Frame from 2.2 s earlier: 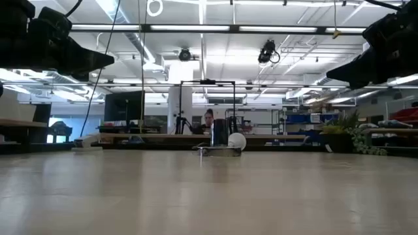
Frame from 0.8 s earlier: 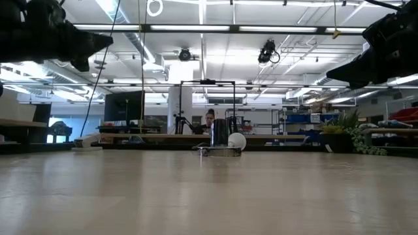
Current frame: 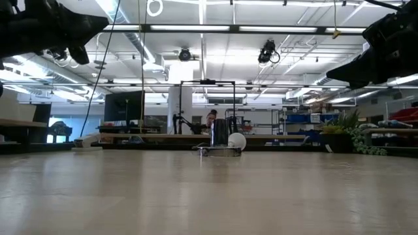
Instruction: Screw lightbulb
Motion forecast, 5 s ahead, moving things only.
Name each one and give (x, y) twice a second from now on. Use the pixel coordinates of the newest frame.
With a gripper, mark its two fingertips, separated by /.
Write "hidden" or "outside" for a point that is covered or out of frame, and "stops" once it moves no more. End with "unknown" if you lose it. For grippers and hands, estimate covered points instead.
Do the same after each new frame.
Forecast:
white light bulb: (236, 142) (236, 142) (236, 142) (236, 142) (236, 142) (236, 142) (236, 142) (236, 142) (236, 142) (243, 142) (254, 143)
robot's left gripper: (108, 20)/(108, 19) (115, 29)/(115, 29) (145, 44)/(145, 39) (190, 68)/(195, 64) (224, 91)/(232, 89) (230, 115)/(243, 115) (223, 124)/(235, 127) (224, 108)/(225, 108) (220, 112)/(220, 112) (226, 128)/(226, 128) (247, 114)/(247, 114)

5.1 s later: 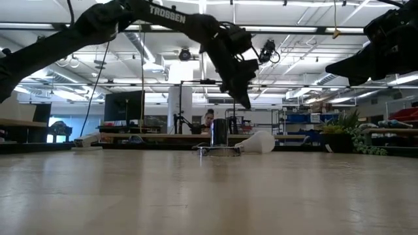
white light bulb: (257, 143) (253, 142) (254, 142) (256, 142) (262, 143) (274, 143) (284, 143) (286, 143) (290, 143) (290, 144) (283, 142)
robot's left gripper: (245, 105)/(245, 105) (253, 73)/(253, 73) (284, 61)/(284, 61) (290, 85)/(290, 85) (253, 119)/(253, 119) (268, 131)/(268, 131) (265, 131)/(265, 131) (277, 99)/(277, 99) (256, 79)/(256, 79) (237, 86)/(237, 86) (237, 87)/(237, 87)
robot's right gripper: (327, 69)/(326, 70) (327, 69)/(326, 70) (327, 68)/(326, 69) (325, 54)/(324, 55) (326, 36)/(325, 38) (326, 36)/(325, 37) (324, 45)/(323, 48) (307, 81)/(307, 92) (297, 115)/(306, 121) (284, 129)/(293, 133) (277, 151)/(285, 151)

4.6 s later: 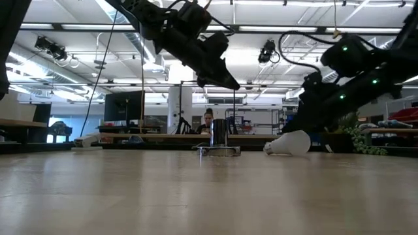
white light bulb: (290, 144) (282, 142) (274, 113) (251, 70) (248, 66) (245, 62) (245, 61) (248, 60) (255, 50) (257, 54) (242, 39)
robot's left gripper: (238, 86)/(238, 86) (236, 88)/(236, 88) (220, 81)/(220, 80) (216, 75)/(214, 72) (217, 70)/(213, 66) (220, 78)/(216, 74) (224, 73)/(220, 69) (226, 70)/(224, 67) (234, 64)/(233, 61) (239, 69)/(239, 66) (229, 56)/(229, 53)
robot's right gripper: (281, 132)/(290, 136) (276, 149)/(283, 150) (267, 115)/(271, 122) (248, 72)/(249, 84) (236, 58)/(237, 72) (238, 63)/(239, 77) (239, 64)/(240, 77) (239, 64)/(239, 77) (241, 36)/(241, 52) (247, 13)/(251, 25) (249, 9)/(253, 20)

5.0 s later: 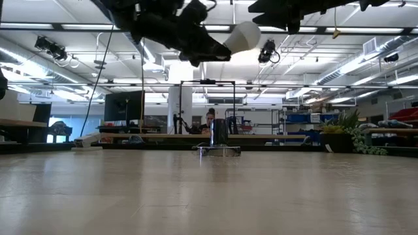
white light bulb: (242, 39) hidden hidden hidden hidden (201, 1) (206, 2) (211, 3) (216, 5) (231, 35) (224, 69)
robot's left gripper: (229, 56)/(229, 53) (205, 20)/(204, 15) (202, 6)/(200, 0) (204, 15)/(202, 9) (205, 18)/(203, 13) (206, 21)/(205, 16) (212, 31)/(211, 27) (212, 32)/(211, 26) (210, 60)/(210, 52) (206, 72)/(207, 72) (200, 89)/(200, 88)
robot's right gripper: (249, 9)/(253, 20) (250, 2)/(251, 8) outside outside outside/(218, 1) outside/(208, 12) outside/(195, 16) outside/(195, 13) outside/(204, 10) (214, 35)/(217, 46) (204, 73)/(211, 80)

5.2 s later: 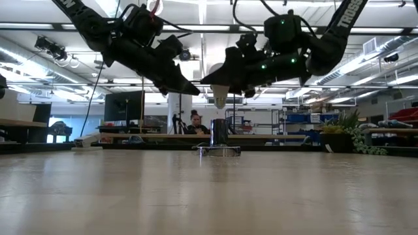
white light bulb: (220, 83) (218, 97) (217, 101) (216, 102) (214, 103) (214, 103) (218, 101) (220, 101) stops
robot's left gripper: (199, 91)/(199, 91) (200, 90)/(200, 90) (200, 89)/(200, 89) (205, 78)/(205, 78) (206, 74)/(206, 74) (202, 94)/(202, 94) (211, 90)/(211, 90) (212, 88)/(213, 88) (220, 75)/(220, 75) (222, 83)/(222, 83) (222, 85)/(222, 85)
robot's right gripper: (203, 81)/(210, 87) (200, 95)/(208, 100) (200, 104)/(208, 107) (202, 112)/(210, 114) (202, 110)/(210, 112) (202, 110)/(209, 111) (202, 109)/(209, 110) (204, 115)/(211, 116) stops

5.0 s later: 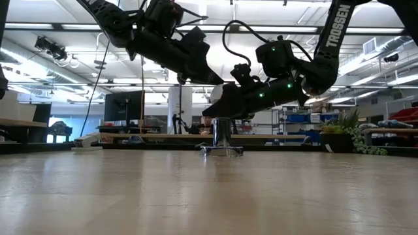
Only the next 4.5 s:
white light bulb: (223, 102) (225, 102) (230, 104) (212, 115) (158, 137) (201, 143) (244, 143) (258, 143) (265, 144) (270, 144)
chrome lamp socket: (222, 140) (223, 140) (240, 140) (250, 140) stops
robot's left gripper: (222, 85)/(222, 85) (223, 85)/(223, 85) (222, 86)/(222, 86) (221, 89)/(221, 88) (200, 93)/(200, 93) (189, 99)/(189, 99) (180, 115)/(180, 115) (182, 113)/(182, 113) (181, 114)/(181, 114) (179, 116)/(179, 116)
robot's right gripper: (203, 113)/(211, 115) (204, 103)/(213, 106) (216, 96)/(223, 100) (218, 88)/(224, 92) (219, 86)/(223, 97) (231, 68)/(221, 80) (246, 98)/(247, 117) (260, 128)/(257, 127) (261, 127)/(257, 127) (278, 143)/(270, 141)

